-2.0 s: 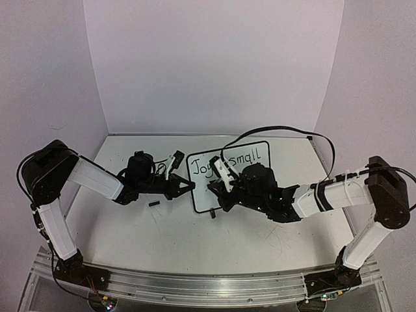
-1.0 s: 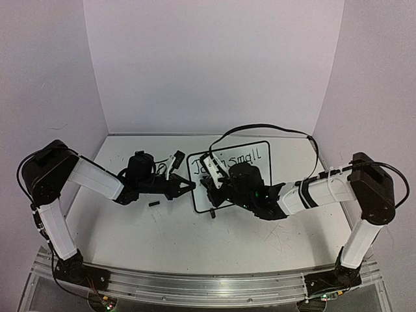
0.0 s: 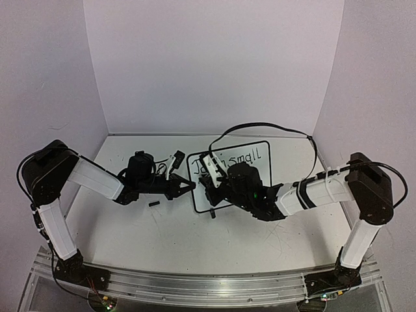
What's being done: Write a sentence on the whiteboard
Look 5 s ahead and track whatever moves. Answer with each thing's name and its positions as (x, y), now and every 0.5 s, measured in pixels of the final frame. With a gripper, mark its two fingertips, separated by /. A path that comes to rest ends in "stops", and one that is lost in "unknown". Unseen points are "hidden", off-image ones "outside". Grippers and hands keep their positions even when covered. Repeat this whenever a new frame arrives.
whiteboard marker: (203, 181) (207, 190) (211, 190) (204, 186) (204, 186) (214, 183) (210, 180) (209, 179) (209, 181) (211, 185) (213, 189)
right gripper: (200, 181)/(202, 177) (203, 189)/(205, 186) (207, 190)/(210, 187) (200, 186)/(203, 183) (200, 185)/(203, 182) (209, 182)/(213, 179) (206, 179)/(209, 176) (205, 178)/(208, 175) (205, 179)/(209, 177) (207, 184)/(211, 181) (209, 188)/(213, 185)

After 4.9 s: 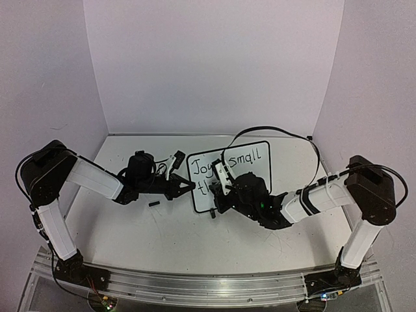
whiteboard marker: (213, 189) (213, 189) (212, 186) (216, 181) (218, 180) (221, 178) (220, 176) (218, 175) (221, 178) stops
right gripper: (209, 188)/(213, 185) (209, 189)/(213, 186) (208, 186)/(211, 182) (212, 179)/(215, 177) (215, 179)/(218, 176) (218, 177)/(221, 175) (217, 174)/(220, 172) (214, 174)/(218, 172) (218, 177)/(221, 174) stops

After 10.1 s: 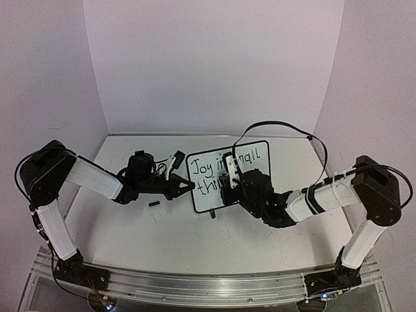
whiteboard marker: (222, 179) (225, 176) (229, 181) (233, 177) (235, 173) (234, 174) (233, 176) (233, 179) (232, 179) (232, 175) (233, 176)
right gripper: (218, 178)/(222, 175) (222, 174)/(225, 171) (225, 180)/(229, 178) (229, 176)/(233, 174) (232, 172)/(235, 169) (231, 172)/(234, 170) (230, 175)/(233, 172) (229, 178)/(233, 175) (229, 179)/(232, 176) (229, 174)/(232, 172) (229, 175)/(233, 172)

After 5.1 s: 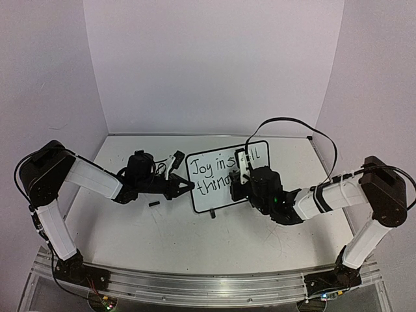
whiteboard marker: (233, 176) (228, 185) (230, 178) (237, 171) (239, 171) (239, 170) (238, 171) (236, 172) (237, 174) (238, 178) (238, 178)
right gripper: (229, 175)/(233, 172) (225, 184)/(228, 182) (227, 177)/(230, 174) (234, 169)/(237, 166) (237, 170)/(240, 168) (237, 169)/(240, 167) (235, 170)/(238, 167) (232, 171)/(236, 168) (234, 173)/(237, 170) (234, 177)/(238, 174) (234, 177)/(238, 175)

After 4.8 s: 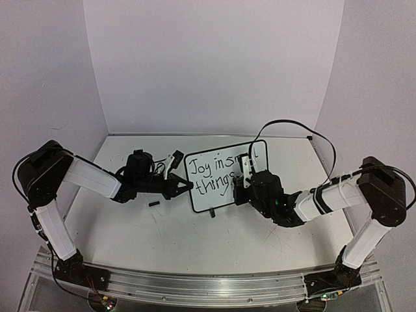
whiteboard marker: (236, 181) (240, 176) (245, 175) (244, 176) (249, 174) (258, 171) (255, 171) (253, 171) (256, 167) (255, 168) (247, 174)
left gripper: (193, 184)/(193, 187) (193, 184)/(193, 187) (193, 184)/(193, 187) (193, 184)/(193, 187) (192, 184)/(192, 187) (186, 186)/(185, 189) (174, 193)/(171, 198) (161, 201)/(156, 207) (160, 204)/(156, 209) (154, 204)/(152, 207) (157, 196)/(154, 199)
right gripper: (233, 180)/(236, 177) (237, 175)/(240, 172) (242, 174)/(245, 172) (241, 175)/(244, 172) (246, 172)/(249, 170) (255, 169)/(258, 166) (252, 169)/(255, 166) (250, 169)/(253, 166) (253, 165)/(256, 162) (252, 166)/(255, 164) (243, 172)/(246, 169)

